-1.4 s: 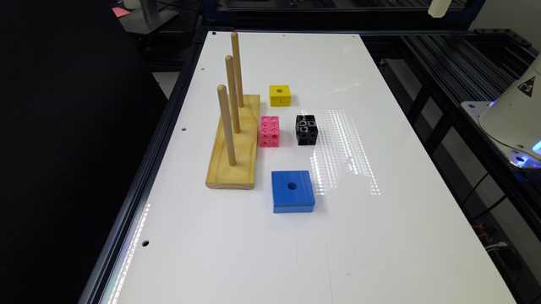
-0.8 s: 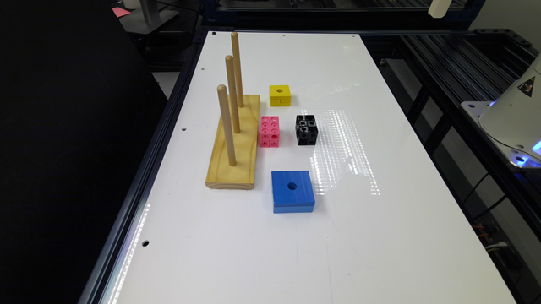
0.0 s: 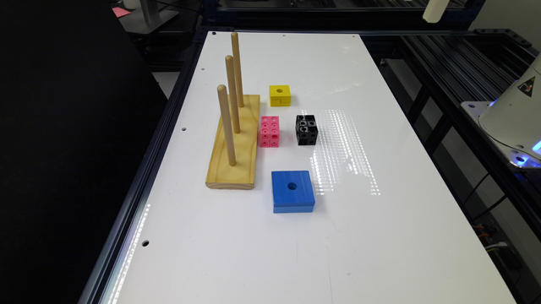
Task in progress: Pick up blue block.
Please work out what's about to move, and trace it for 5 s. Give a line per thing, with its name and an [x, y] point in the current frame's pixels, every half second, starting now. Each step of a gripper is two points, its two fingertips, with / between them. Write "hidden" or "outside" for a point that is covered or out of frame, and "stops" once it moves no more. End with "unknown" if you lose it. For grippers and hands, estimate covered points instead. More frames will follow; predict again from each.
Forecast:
white robot gripper: [431, 20]/[407, 0] [416, 29]/[393, 6] [401, 37]/[380, 12] [386, 48]/[367, 19] [385, 60]/[365, 27] [375, 69]/[355, 34] [354, 96]/[339, 59] [345, 122]/[332, 84] [339, 136]/[327, 97] [331, 150]/[321, 111] [324, 161]/[315, 122]

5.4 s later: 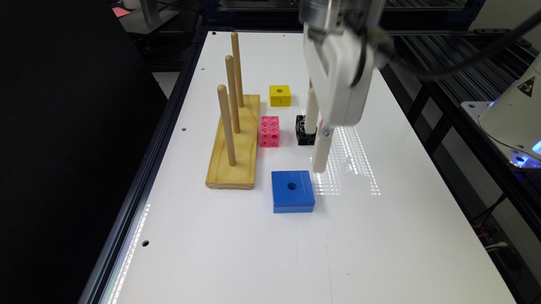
blue square block: [292, 191] [292, 191] [292, 191] [292, 191] [292, 191] [292, 191] [292, 191] [292, 185] [294, 172] [299, 149] [307, 120]
white robot gripper: [319, 171]/[310, 133] [298, 187]/[292, 148] [298, 199]/[292, 160] [293, 204]/[289, 164] [295, 209]/[291, 168] [292, 212]/[289, 173] [290, 216]/[288, 177] [289, 211]/[287, 173] [291, 198]/[289, 160] [295, 176]/[292, 138] [302, 148]/[297, 111]

